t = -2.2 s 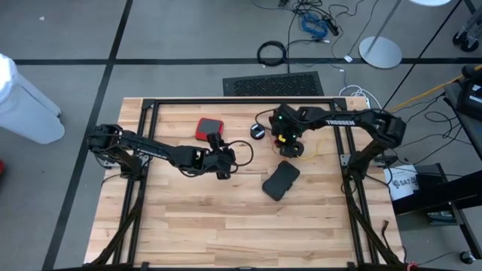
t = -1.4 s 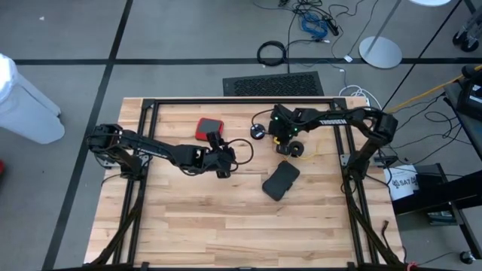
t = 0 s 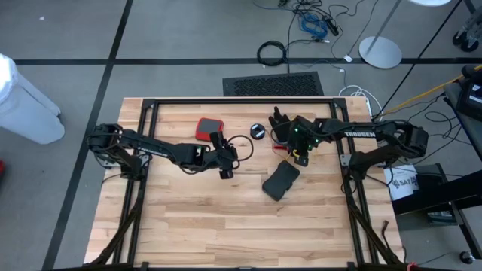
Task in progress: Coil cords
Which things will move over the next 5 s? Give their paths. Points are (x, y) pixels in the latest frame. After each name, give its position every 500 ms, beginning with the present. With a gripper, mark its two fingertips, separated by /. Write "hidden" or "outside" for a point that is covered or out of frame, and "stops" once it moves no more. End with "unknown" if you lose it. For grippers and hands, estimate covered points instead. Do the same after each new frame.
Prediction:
black spool with yellow cord: (297, 149) (297, 149) (297, 149) (297, 149) (292, 153) (284, 160) (280, 165) (296, 164) (300, 159) (295, 155) (291, 152)
black rectangular case: (281, 181) (281, 181) (281, 181) (281, 181) (281, 181) (281, 181) (281, 181) (304, 189) (310, 190) stops
robot's left gripper: (233, 144)/(236, 156) (234, 144)/(236, 156) (236, 147)/(238, 159) (247, 158)/(248, 169) (260, 168)/(261, 179) (256, 174)/(256, 185) (239, 160)/(239, 172) (235, 160)/(235, 172) stops
robot's right gripper: (293, 155)/(294, 148) (293, 152)/(294, 150) (293, 153)/(293, 153) (294, 153)/(295, 152) (289, 163)/(289, 157) (274, 175)/(273, 169) (268, 177)/(268, 171) (292, 184)/(292, 178) (292, 165)/(292, 158) (289, 156)/(290, 150) (290, 150)/(292, 144)

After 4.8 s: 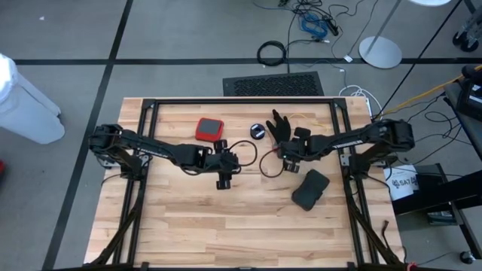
black spool with yellow cord: (291, 153) (291, 151) (298, 156) (303, 158) (304, 157) (304, 156) (301, 157) (297, 158) (283, 169) (276, 185) (273, 191)
robot's left gripper: (234, 158)/(235, 170) (234, 158)/(235, 170) (234, 158)/(235, 170) (234, 158)/(235, 170) (235, 158)/(236, 170) (235, 158)/(236, 170) (235, 158)/(236, 170) (235, 158)/(236, 170) (236, 157)/(237, 170) (255, 165)/(254, 178) (259, 169)/(258, 182)
robot's right gripper: (290, 152)/(291, 146) (291, 146)/(292, 145) (295, 152)/(295, 152) (298, 157)/(299, 156) (298, 155)/(301, 147) (297, 149)/(301, 141) (300, 145)/(301, 142) (293, 149)/(293, 149) (278, 164)/(278, 164) (275, 186)/(275, 186) (272, 187)/(272, 187)

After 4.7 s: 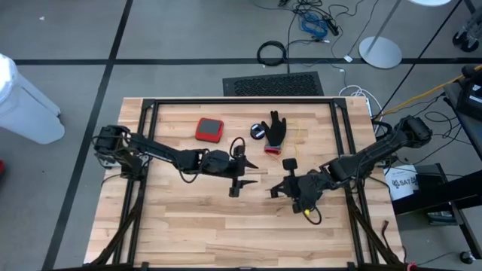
black spool with yellow cord: (274, 193) (271, 190) (269, 188) (268, 187) (268, 187) (268, 187) (266, 185) (265, 183) stops
robot's left gripper: (258, 168)/(257, 181) (259, 164)/(259, 178) (258, 164)/(258, 177) (258, 164)/(258, 177) (258, 164)/(258, 177) (258, 164)/(258, 177) (259, 163)/(259, 176) (261, 166)/(261, 179) (261, 163)/(262, 172) (262, 171)/(261, 180) (261, 170)/(261, 178)
robot's right gripper: (273, 189)/(273, 189) (269, 183)/(269, 183) (268, 184)/(268, 184) (268, 184)/(268, 184) (268, 183)/(268, 183) (268, 184)/(268, 184) (268, 184)/(268, 184) (266, 183)/(266, 183) (264, 177)/(264, 177) stops

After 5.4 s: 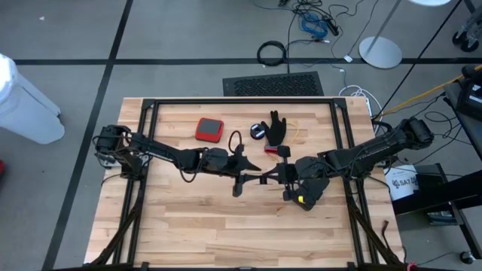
black spool with yellow cord: (263, 180) (263, 176) (265, 167) (266, 158) (265, 155) (265, 154) (264, 152) (263, 148) stops
robot's left gripper: (261, 169)/(261, 175) (261, 171)/(261, 171) (262, 162)/(262, 162) (261, 152)/(261, 152) (259, 147)/(259, 147) (258, 149)/(258, 149) (258, 148)/(258, 148) (255, 141)/(255, 141) (259, 142)/(259, 142) stops
robot's right gripper: (263, 177)/(263, 177) (263, 175)/(263, 174) (278, 168)/(279, 164) (282, 161)/(284, 157) (282, 155)/(283, 151) (280, 150)/(282, 146) (280, 147)/(280, 147) (268, 153)/(268, 153) (261, 153)/(261, 153) (258, 154)/(258, 154) (256, 155)/(256, 155)

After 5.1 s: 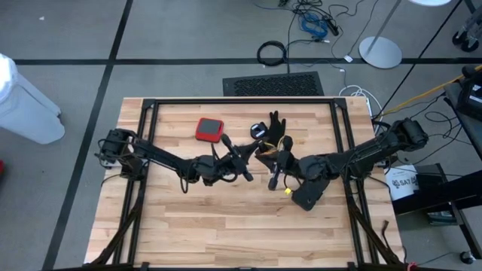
robot's right gripper: (256, 157)/(256, 157) (269, 164)/(269, 163) (262, 163)/(265, 158) (261, 157)/(263, 154) (262, 153)/(264, 150) (261, 152)/(261, 151) (256, 152)/(257, 152) (248, 161)/(248, 161) (252, 161)/(252, 161) stops

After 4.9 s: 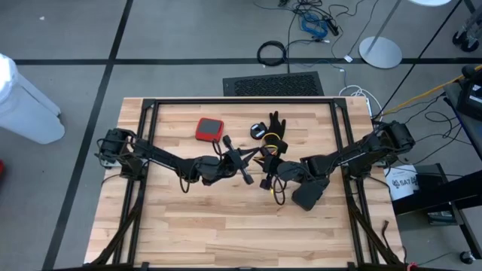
black spool with yellow cord: (264, 151) (259, 142) (257, 136) (259, 134) (261, 137) (261, 148) (260, 155) (257, 148) (254, 142) (257, 135) (261, 129)
robot's left gripper: (260, 149)/(260, 149) (254, 140)/(254, 140) (253, 131)/(253, 131) (256, 130)/(256, 130) (257, 132)/(257, 132) (260, 143)/(260, 143) (248, 157)/(248, 157) (239, 156)/(239, 156) (246, 141)/(246, 141) (252, 133)/(252, 133) (253, 127)/(253, 127)
robot's right gripper: (254, 158)/(254, 158) (253, 170)/(253, 170) (250, 182)/(250, 182) (250, 176)/(250, 176) (250, 166)/(250, 165) (252, 161)/(252, 161) (258, 162)/(258, 162) (258, 158)/(258, 158) (255, 156)/(255, 156) (253, 149)/(253, 149) (256, 140)/(256, 140)

